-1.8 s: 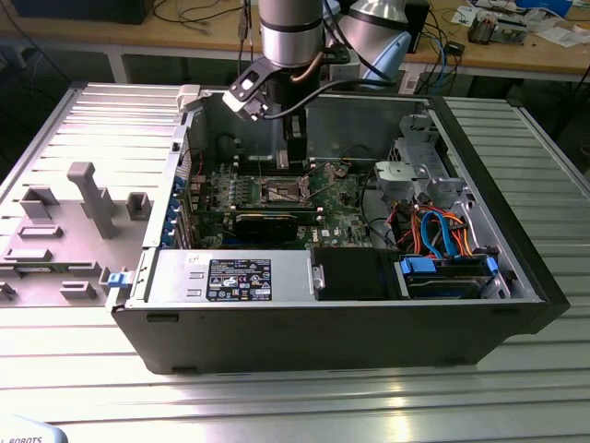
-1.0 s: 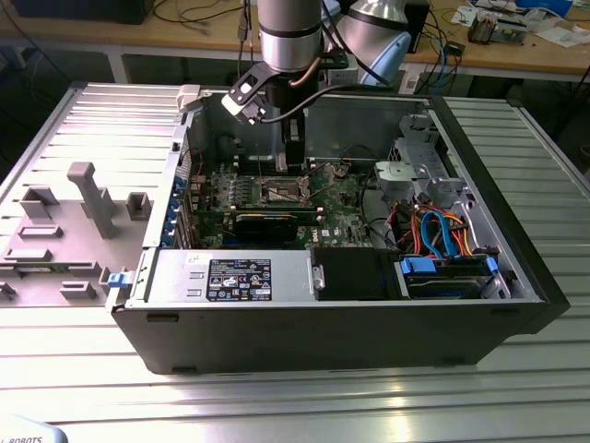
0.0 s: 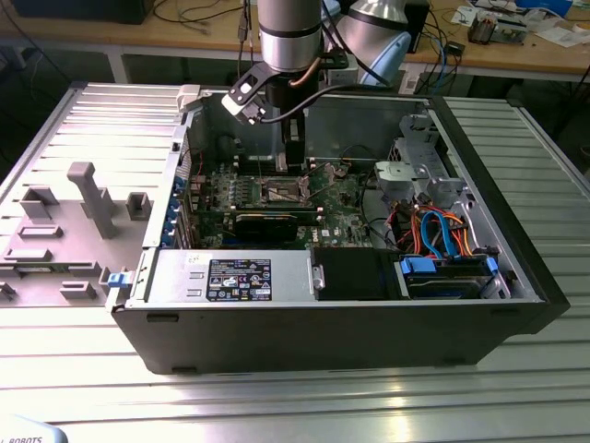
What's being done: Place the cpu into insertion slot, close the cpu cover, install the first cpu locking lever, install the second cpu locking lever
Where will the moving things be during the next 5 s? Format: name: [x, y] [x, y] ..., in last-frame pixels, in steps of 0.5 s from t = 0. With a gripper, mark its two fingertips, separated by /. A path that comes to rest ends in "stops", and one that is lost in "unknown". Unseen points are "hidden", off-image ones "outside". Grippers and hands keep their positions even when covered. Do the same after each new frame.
silver CPU chip: [290, 162] [290, 162] [290, 163] [289, 166] [289, 168] [288, 171] [287, 172] [287, 174] [287, 175] stops
gripper: [294, 173]/[292, 155] [294, 173]/[293, 156] [294, 173]/[293, 156] [294, 173]/[293, 156] [293, 176]/[292, 159] [291, 182]/[290, 164] [290, 186]/[289, 168] [290, 186]/[289, 168] [290, 186]/[289, 168] [290, 187]/[289, 170] [289, 191]/[288, 174]

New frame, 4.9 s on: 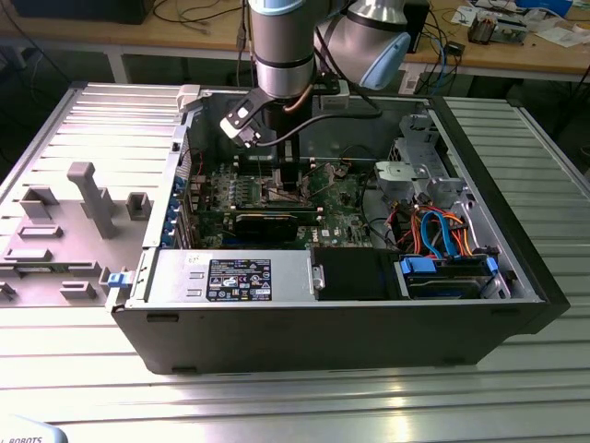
gripper: [289, 191]/[288, 173] [288, 194]/[287, 176] [287, 197]/[286, 179] [287, 197]/[286, 180] [287, 198]/[286, 181] stops

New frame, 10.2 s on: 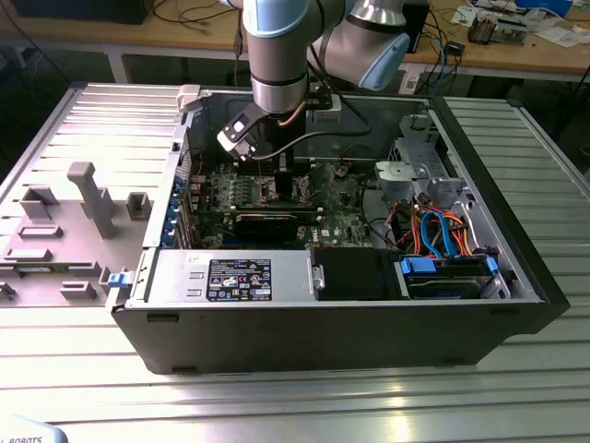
gripper: [285, 199]/[284, 176] [285, 199]/[284, 177] [285, 199]/[284, 176] [285, 198]/[284, 176] [285, 194]/[285, 173] [285, 191]/[285, 178] [285, 186]/[285, 183] stops

